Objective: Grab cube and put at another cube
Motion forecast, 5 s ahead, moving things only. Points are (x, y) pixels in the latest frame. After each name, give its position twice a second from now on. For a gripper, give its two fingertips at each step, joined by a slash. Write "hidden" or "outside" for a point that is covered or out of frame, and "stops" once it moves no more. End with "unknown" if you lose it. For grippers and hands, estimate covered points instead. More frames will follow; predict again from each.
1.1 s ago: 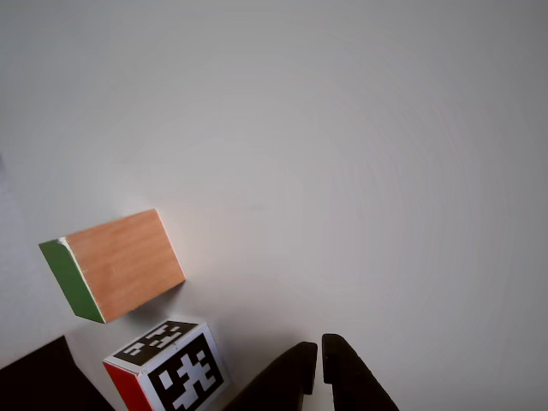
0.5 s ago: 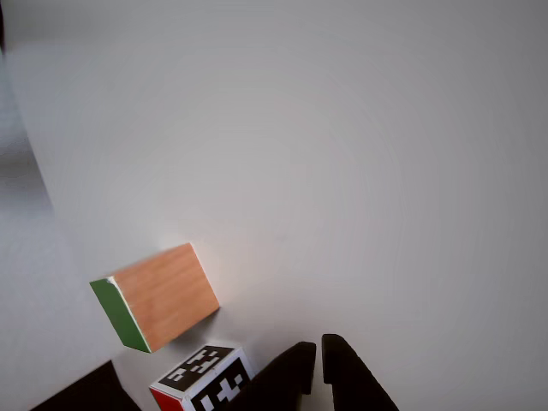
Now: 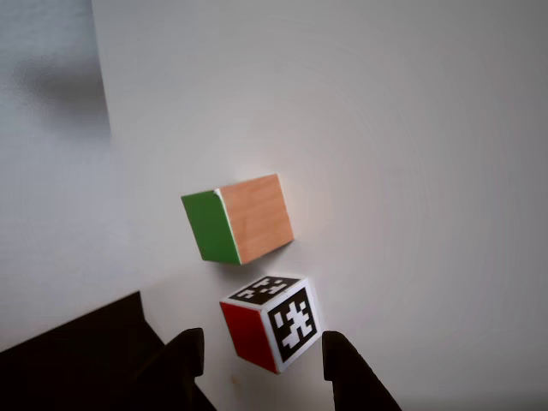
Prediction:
wooden cube with green top: (238, 219) (254, 227) (254, 200) (233, 251) (211, 294) (211, 328) (213, 354) (234, 361) stops
black gripper: (198, 329)/(329, 332) (170, 328)/(330, 330) (113, 336)/(330, 328) (73, 345)/(331, 328) (78, 344)/(331, 328) (85, 342)/(331, 328) (115, 337)/(331, 328) (145, 332)/(331, 328) stops

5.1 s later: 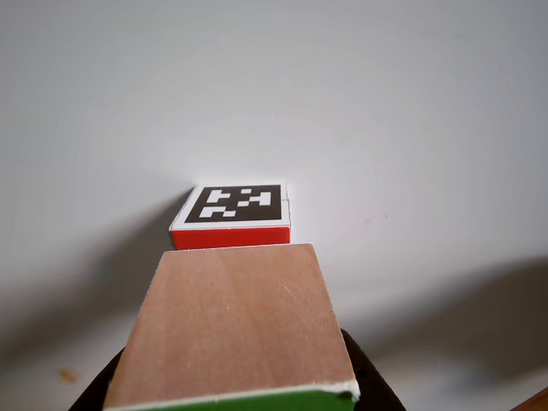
wooden cube with green top: (234, 361) (234, 361) (233, 360) (232, 365) (227, 397) (222, 361) (256, 279) (282, 311) (282, 364) (211, 400) (118, 409)
black gripper: (145, 332)/(331, 328) (144, 332)/(331, 328) (144, 332)/(331, 328) (141, 332)/(331, 327) (117, 331)/(332, 325) (79, 342)/(331, 326) (72, 345)/(331, 327) (121, 338)/(330, 330) (233, 332)/(328, 332) (299, 341)/(327, 335) (312, 344)/(328, 335)

